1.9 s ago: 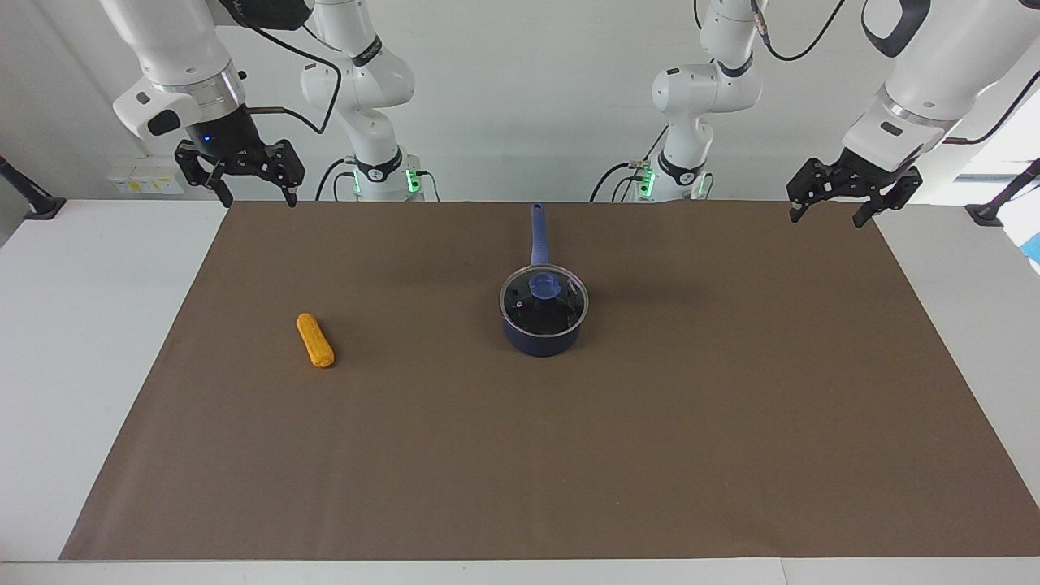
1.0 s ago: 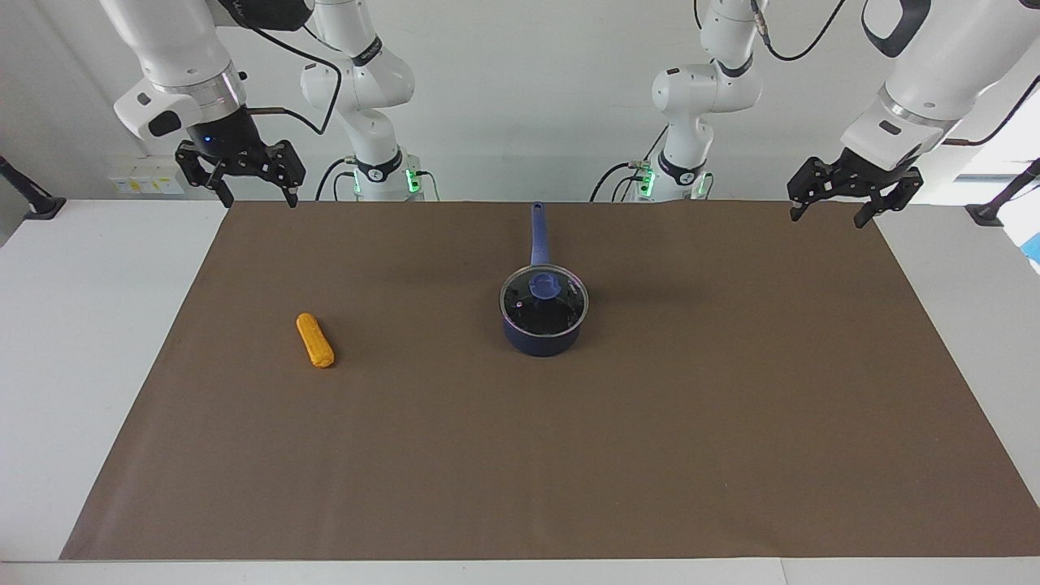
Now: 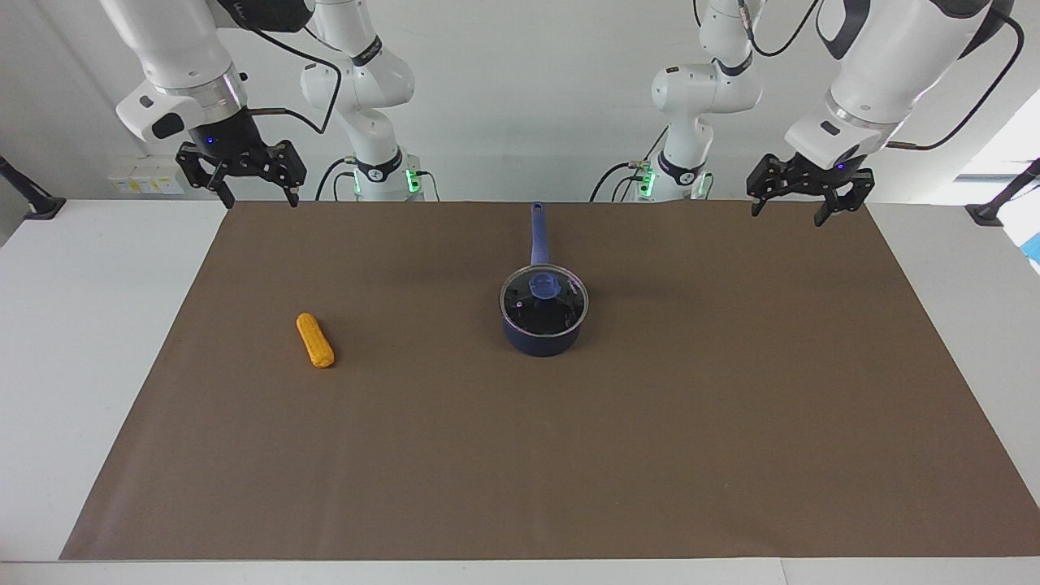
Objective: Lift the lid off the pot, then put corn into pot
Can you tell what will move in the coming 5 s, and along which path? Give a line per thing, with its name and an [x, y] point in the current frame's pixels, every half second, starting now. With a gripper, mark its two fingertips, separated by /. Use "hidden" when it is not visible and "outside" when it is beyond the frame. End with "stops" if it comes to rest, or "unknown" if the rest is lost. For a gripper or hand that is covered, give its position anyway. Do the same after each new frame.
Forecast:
yellow corn cob: [315, 340] [315, 340] [315, 340] [315, 340] [315, 340] [316, 342] [311, 347] [303, 330] [317, 306] [423, 289] [498, 293]
glass lid with blue knob: [543, 299] [543, 299] [543, 299] [543, 299] [543, 299] [543, 299] [545, 299] [551, 295] [589, 294] [654, 304] [727, 292]
robot's left gripper: [760, 212]/[818, 221] [694, 228]/[750, 234] [638, 252]/[692, 254] [572, 282]/[622, 280] [532, 298]/[578, 294] [525, 297]/[570, 293] [531, 299]/[561, 296] [534, 295]/[562, 292] [576, 290]/[607, 285] [640, 300]/[671, 296] [717, 290]/[748, 289]
robot's right gripper: [232, 203]/[292, 202] [247, 256]/[304, 245] [276, 334]/[324, 313] [295, 358]/[337, 334] [296, 357]/[336, 334] [310, 353]/[326, 344] [308, 357]/[327, 350] [297, 338]/[317, 334] [308, 312]/[330, 308] [415, 293]/[436, 291] [490, 297]/[510, 297]

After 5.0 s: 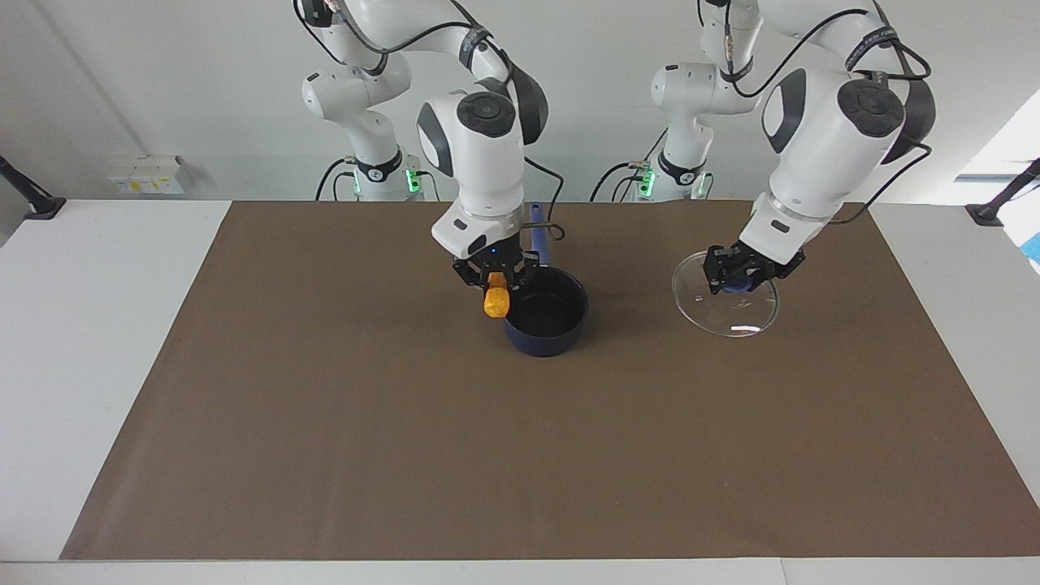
yellow corn cob: [497, 292] [544, 301] [543, 307] [543, 309] stops
glass lid with blue knob: [726, 292] [762, 273] [770, 289] [769, 300] [771, 320] [772, 330] stops
robot's left gripper: [715, 291]/[747, 289] [750, 271]/[781, 271] [769, 286]/[797, 285] [764, 317]/[789, 315] [771, 329]/[798, 325] [769, 329]/[808, 326] [761, 321]/[805, 321] [742, 310]/[790, 311] [771, 288]/[822, 288] [786, 248]/[841, 251] [794, 224]/[851, 228]
robot's right gripper: [488, 297]/[509, 297] [534, 303]/[553, 303] [534, 310]/[552, 310] [535, 312]/[553, 312] [535, 315]/[553, 315] [532, 317]/[550, 316] [518, 315]/[561, 312] [450, 301]/[501, 300] [360, 266]/[416, 266] [292, 209]/[351, 212] [253, 185]/[311, 190]

